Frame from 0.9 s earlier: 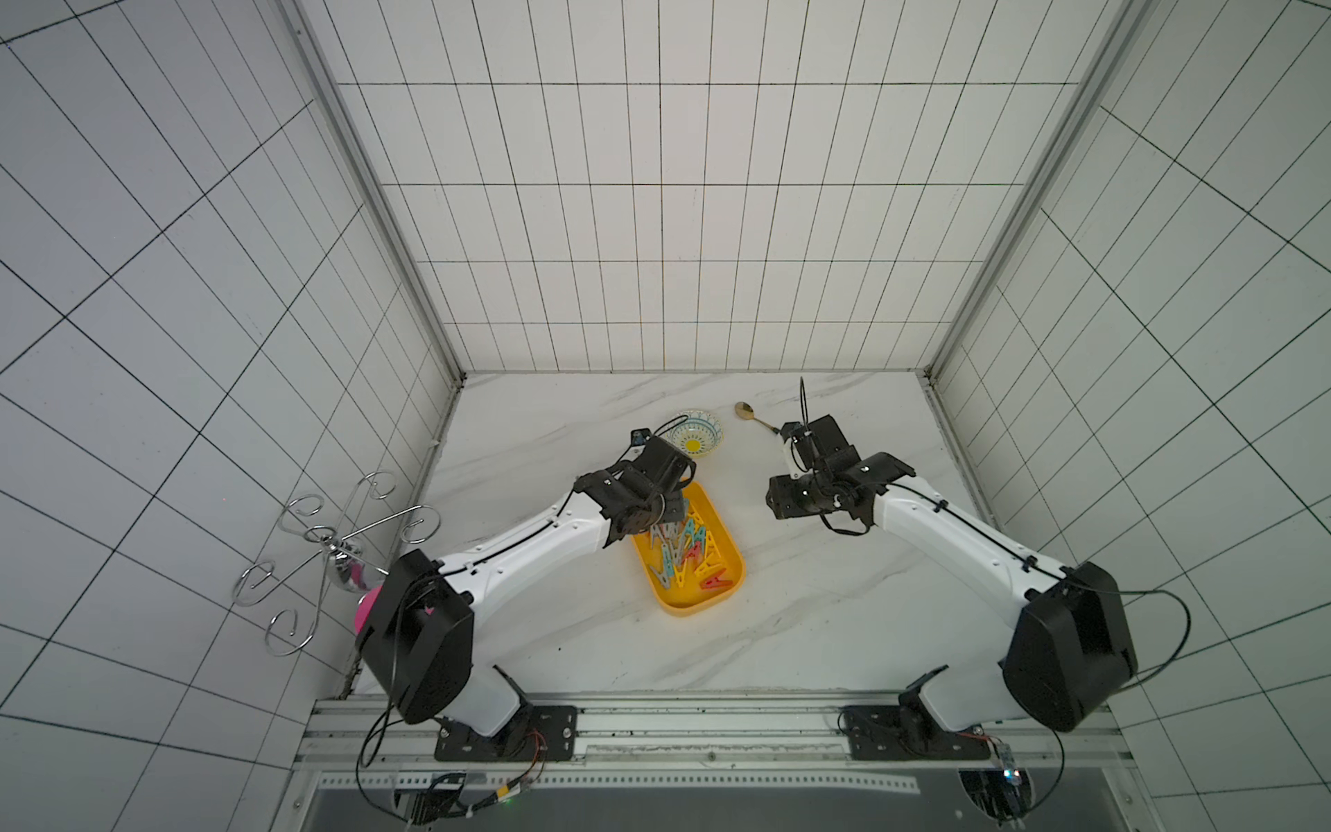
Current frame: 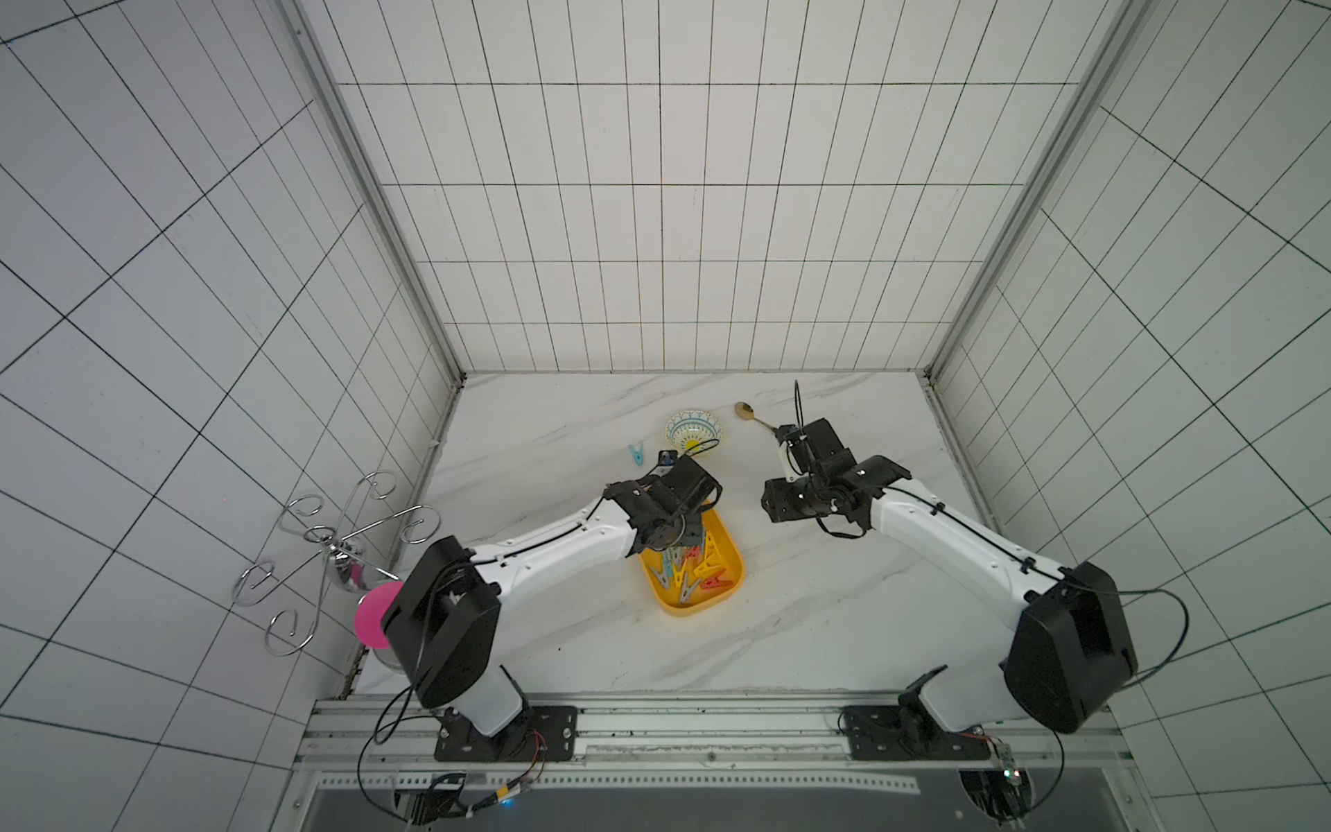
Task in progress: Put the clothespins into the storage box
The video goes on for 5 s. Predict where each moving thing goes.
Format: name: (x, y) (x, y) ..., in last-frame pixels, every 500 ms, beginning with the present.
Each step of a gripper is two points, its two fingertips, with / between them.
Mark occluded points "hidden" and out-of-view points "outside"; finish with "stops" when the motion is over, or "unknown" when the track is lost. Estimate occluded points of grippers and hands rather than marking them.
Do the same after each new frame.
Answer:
yellow storage box: (688, 547) (684, 545) (668, 551) (621, 561) stops
light blue clothespin: (636, 453) (636, 453) (636, 453) (636, 453) (636, 453) (636, 453) (636, 454) (628, 461) (613, 485) hidden hidden
left gripper: (682, 543)/(699, 547) (613, 478)/(630, 478) (609, 468)/(628, 466) (607, 452)/(624, 450) (621, 449)/(637, 445) (630, 447)/(644, 443) (634, 454)/(646, 452) (626, 459)/(636, 457) (614, 492)/(624, 492) (633, 566)/(644, 566) (654, 569)/(666, 571)
right gripper: (769, 520)/(761, 501) (736, 530)/(728, 514) (720, 543)/(711, 526) (677, 560)/(668, 544) (722, 523)/(714, 506) (726, 524)/(718, 505) (729, 525)/(721, 508) (737, 529)/(729, 512) (743, 531)/(735, 514) (751, 536)/(743, 517) (769, 545)/(762, 526)

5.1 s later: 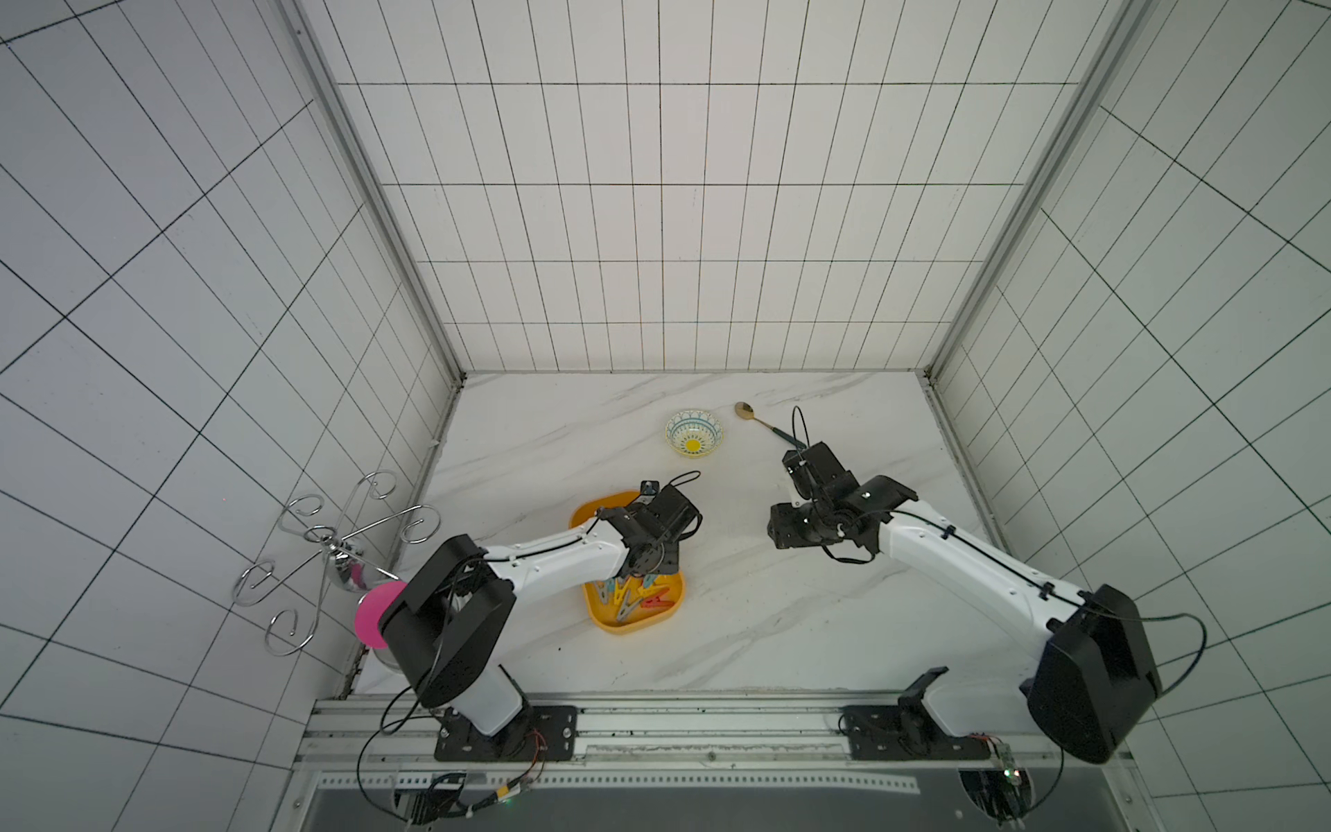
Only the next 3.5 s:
left gripper: (659, 570)/(672, 572) (632, 539)/(649, 543) (589, 493)/(607, 495) (569, 472)/(586, 481) (556, 465)/(565, 495) stops
right gripper: (774, 547)/(767, 528) (765, 537)/(759, 518) (792, 512)/(790, 486) (872, 507)/(882, 476) (871, 512)/(882, 482) (865, 505)/(876, 475) stops

